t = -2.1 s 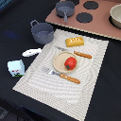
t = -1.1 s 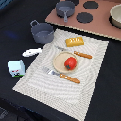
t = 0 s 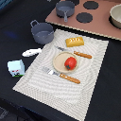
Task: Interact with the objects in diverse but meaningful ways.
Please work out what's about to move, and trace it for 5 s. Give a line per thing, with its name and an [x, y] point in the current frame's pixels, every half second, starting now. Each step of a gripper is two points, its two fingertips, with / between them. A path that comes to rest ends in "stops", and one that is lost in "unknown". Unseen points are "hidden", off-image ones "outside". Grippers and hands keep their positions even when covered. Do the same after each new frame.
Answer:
gray saucepan with long handle: [65, 9] [65, 9] [65, 9] [65, 9] [65, 9] [65, 9] [65, 9] [65, 9] [66, 10] [69, 9] [74, 3]
gripper: outside outside [54, 3]/outside [53, 4]/outside [52, 5]/[64, 2] [52, 9]/[64, 6] [52, 12]/[64, 9] [52, 13]/[63, 10] [56, 13]/[61, 11] [60, 10]/[61, 10] [64, 2]/[65, 2]

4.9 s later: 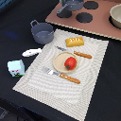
gray saucepan with long handle: [73, 4] [79, 1] [87, 2] [91, 10] [87, 13] [85, 14] [84, 14] stops
gripper: [63, 4]/[64, 4] [70, 0]/[70, 0] [77, 1]/[78, 1] [81, 9]/[81, 9] [78, 11]/[78, 11] [76, 13]/[76, 13] [75, 13]/[75, 13] [75, 10]/[81, 10] outside outside outside

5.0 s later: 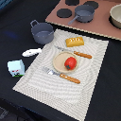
gripper: outside outside [65, 5]/outside [62, 16]/[77, 9] [65, 28]/[82, 21] [66, 38]/[85, 33] [62, 45]/[81, 42] [62, 49]/[81, 49] [62, 53]/[81, 54] [62, 57]/[80, 58] [63, 61]/[80, 63]

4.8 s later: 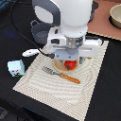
red toy tomato: [71, 63] [71, 63] [72, 63] [74, 63] [77, 60] [81, 50] [80, 41] [76, 35] [77, 32] [81, 26] [86, 19]
gripper: [62, 60]/[80, 61] [64, 62]/[81, 65] [68, 64]/[79, 67] [70, 64]/[80, 67] [70, 64]/[81, 66] [76, 54]/[88, 56] [75, 36]/[87, 38] [70, 36]/[82, 38] [70, 35]/[82, 36] [74, 28]/[86, 29] [79, 20]/[91, 21]

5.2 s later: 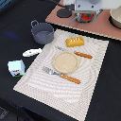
red toy tomato: [87, 16] [89, 11] [89, 8] [87, 6] [87, 3] [88, 1] [88, 7] [89, 12] stops
gripper: [81, 17]/[93, 17] [84, 11]/[95, 11] [83, 11]/[93, 10] [82, 9]/[91, 8] [82, 4]/[91, 3] [85, 1]/outside [85, 4]/[93, 2] [83, 6]/[94, 3] outside outside [87, 1]/outside

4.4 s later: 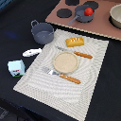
gripper: outside outside [84, 10]/[100, 4] [76, 16]/[93, 11] [67, 14]/[83, 10] [63, 16]/[77, 10] [55, 14]/[68, 8] [49, 15]/[62, 10] [45, 16]/[57, 10] [40, 23]/[51, 17] [33, 31]/[44, 24]

